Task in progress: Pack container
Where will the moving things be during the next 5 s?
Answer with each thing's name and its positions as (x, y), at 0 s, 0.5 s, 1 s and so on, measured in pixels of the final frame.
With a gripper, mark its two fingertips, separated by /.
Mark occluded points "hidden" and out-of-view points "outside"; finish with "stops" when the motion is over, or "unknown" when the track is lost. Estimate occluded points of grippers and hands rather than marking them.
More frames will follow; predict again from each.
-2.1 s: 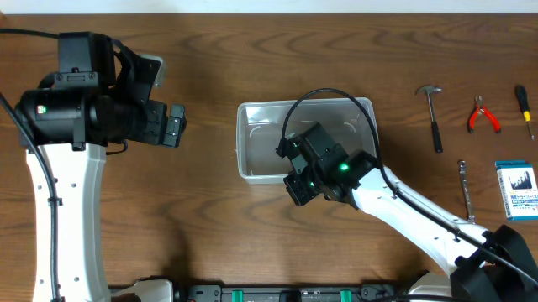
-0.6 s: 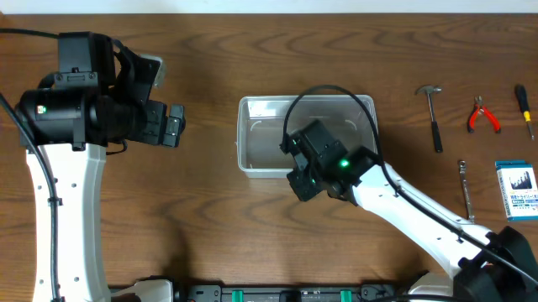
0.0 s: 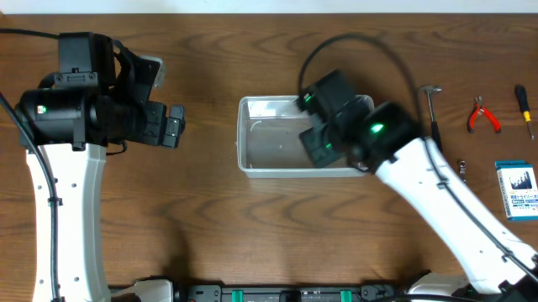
robot's right gripper: (309, 146)/(331, 135) (410, 118)/(463, 119) (450, 78)/(505, 77) (435, 77)/(482, 71) (434, 84)/(476, 79) (424, 99)/(462, 96) (418, 105)/(454, 103) (417, 106)/(453, 102) (415, 110)/(450, 107) stops

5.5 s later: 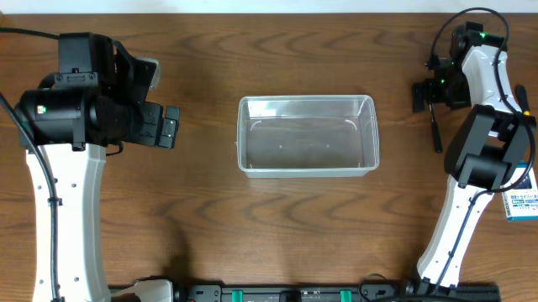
small black-handled hammer: (433, 117) (433, 117) (433, 117) (433, 117) (433, 117) (433, 117) (419, 116) (383, 112) (348, 109) (324, 113) (317, 126)
robot's right gripper: (416, 110)/(452, 108) (415, 110)/(450, 108) (415, 110)/(449, 108) (420, 107)/(444, 106) (426, 105)/(438, 104) (432, 103)/(433, 103) (431, 95)/(432, 95) (405, 34)/(407, 34) (312, 83)/(313, 82) (302, 106)/(302, 105) (297, 124)/(297, 123)

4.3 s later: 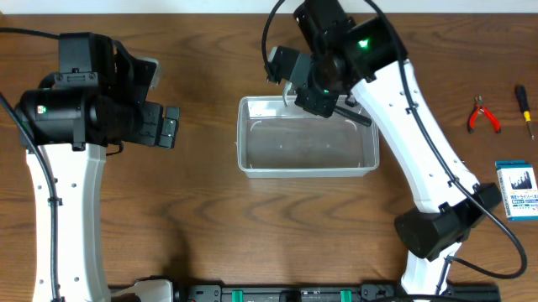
small black-handled hammer: (327, 107) (319, 123) (314, 130) (314, 141) (314, 145) (314, 150) stops
robot's right gripper: (305, 100)/(306, 99) (298, 118)/(298, 117) (294, 124)/(295, 123) (296, 137)/(296, 136) (297, 146)/(297, 145) (296, 148)/(297, 147) (295, 151)/(297, 146) (289, 136)/(299, 112) (308, 105)/(339, 70) (428, 90)/(490, 78) (471, 71)/(523, 83)

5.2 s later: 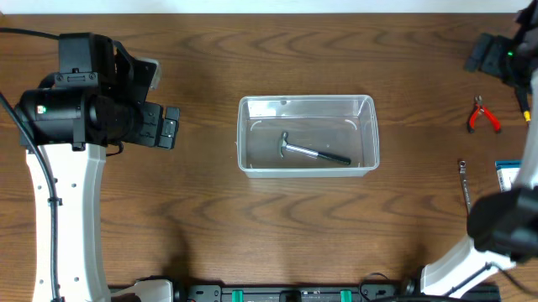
robot's right gripper: (470, 61)/(515, 78) (453, 65)/(491, 83) (465, 87)/(501, 108) (467, 91)/(503, 109) (458, 101)/(493, 117) (455, 103)/(491, 117) (452, 106)/(488, 120) (449, 109)/(484, 123) (456, 110)/(477, 118) (462, 111)/(472, 116) (466, 113)/(470, 115)

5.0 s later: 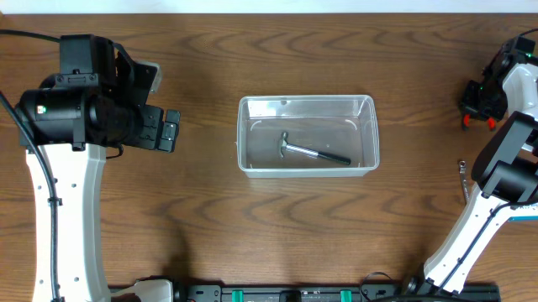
red-handled pliers: (479, 113) (479, 94) (478, 75) (358, 89) (298, 110) (290, 129) (297, 137) (306, 144) (307, 133) (308, 140) (309, 141)
robot's right gripper: (466, 113)/(470, 115) (467, 117)/(469, 118) (456, 66)/(458, 66) (339, 87)/(341, 86) (299, 124)/(300, 122) (296, 138)/(297, 136) (302, 147)/(303, 145) (308, 151)/(310, 149) (308, 142)/(309, 140) (310, 149)/(312, 147) (311, 155)/(316, 150)

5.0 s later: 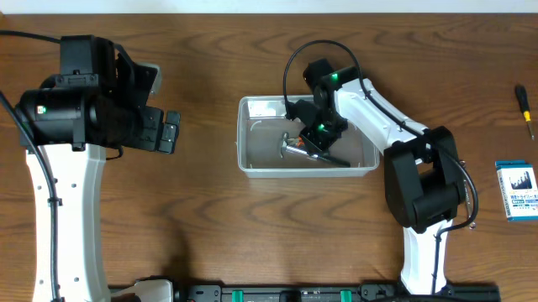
robot's right gripper: (311, 155)/(316, 150) (295, 125)/(321, 99) (316, 107)/(352, 78) (417, 139)/(474, 126) (420, 140)/(472, 139) (401, 140)/(446, 130) (456, 88)/(510, 82) (478, 82)/(522, 79) (516, 78)/outside (508, 91)/outside (519, 93)/outside

